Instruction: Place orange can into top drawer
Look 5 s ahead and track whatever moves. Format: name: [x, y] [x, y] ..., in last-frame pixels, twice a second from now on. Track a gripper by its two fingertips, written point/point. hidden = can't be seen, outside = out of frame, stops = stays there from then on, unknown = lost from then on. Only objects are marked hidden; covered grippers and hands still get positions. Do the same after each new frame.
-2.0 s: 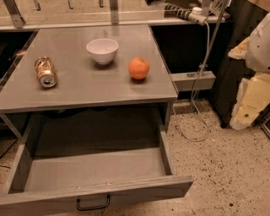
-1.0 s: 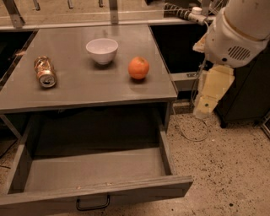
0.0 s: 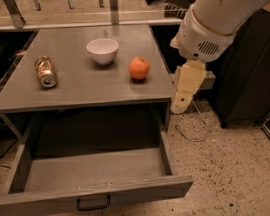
robot gripper: [177, 111]/[170, 44] [154, 109]/[144, 35] [138, 108]/[124, 27] [109, 92]/[101, 21] [84, 73]/[82, 12] [74, 72]/[71, 13] [60, 66]/[57, 14] [54, 65]/[53, 15] [48, 65]/[48, 16] [45, 66]/[46, 19] [38, 73]/[40, 27]

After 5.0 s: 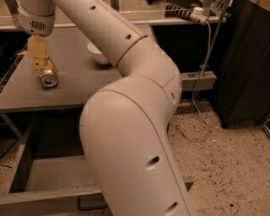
orange can: [46, 72] [46, 72] [46, 72] [46, 72] [46, 72] [46, 72] [49, 68] [50, 66] [51, 64] [51, 60] [49, 53]
robot gripper: [38, 73]/[40, 27] [35, 76]/[38, 32] [39, 77]/[41, 34] [44, 78]/[45, 36] [48, 79]/[48, 40] [49, 82]/[49, 44] [48, 81]/[50, 51] [47, 78]/[50, 55] [46, 76]/[49, 57] [45, 73]/[48, 55] [43, 66]/[46, 49]

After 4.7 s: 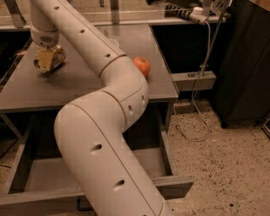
orange can: [50, 59] [48, 50] [53, 54] [58, 52] [65, 60] [77, 68] [86, 69] [90, 70] stops
robot gripper: [45, 72]/[48, 54] [42, 63]/[46, 46] [47, 66]/[51, 49] [51, 65]/[55, 48] [55, 67]/[59, 54] [59, 69]/[62, 61] [60, 72]/[62, 65] [61, 76]/[62, 69] [60, 81]/[64, 63] [58, 88]/[67, 53] [57, 95]/[69, 44]

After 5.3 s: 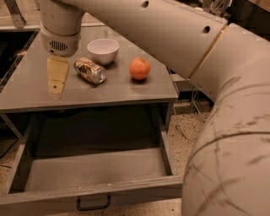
orange can: [90, 70] [90, 70] [90, 70] [90, 70] [90, 70] [89, 71] [85, 74] [83, 75] [81, 76] [93, 79] [109, 89]
robot gripper: [55, 97]/[72, 38] [61, 95]/[79, 40] [73, 92]/[94, 44] [79, 90]/[102, 49] [78, 92]/[102, 53] [76, 96]/[101, 64] [83, 93]/[98, 69] [84, 92]/[97, 70] [85, 90]/[95, 71] [97, 96]/[108, 74] [113, 109]/[124, 85]

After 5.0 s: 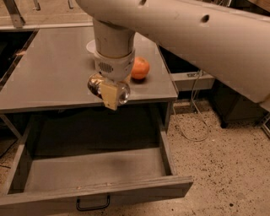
orange can: [109, 89] [113, 102] [117, 116] [116, 124] [113, 149] [108, 155] [103, 158] [101, 160] [101, 160] [101, 163] [101, 170]
robot gripper: [113, 109]/[124, 85] [116, 123]/[128, 98] [118, 138]/[132, 111] [117, 145]/[130, 120] [113, 169]/[126, 146] [106, 175]/[119, 152] [100, 175]/[115, 154] [99, 176]/[113, 156] [98, 176]/[113, 156] [95, 178]/[116, 154] [85, 185]/[124, 149]

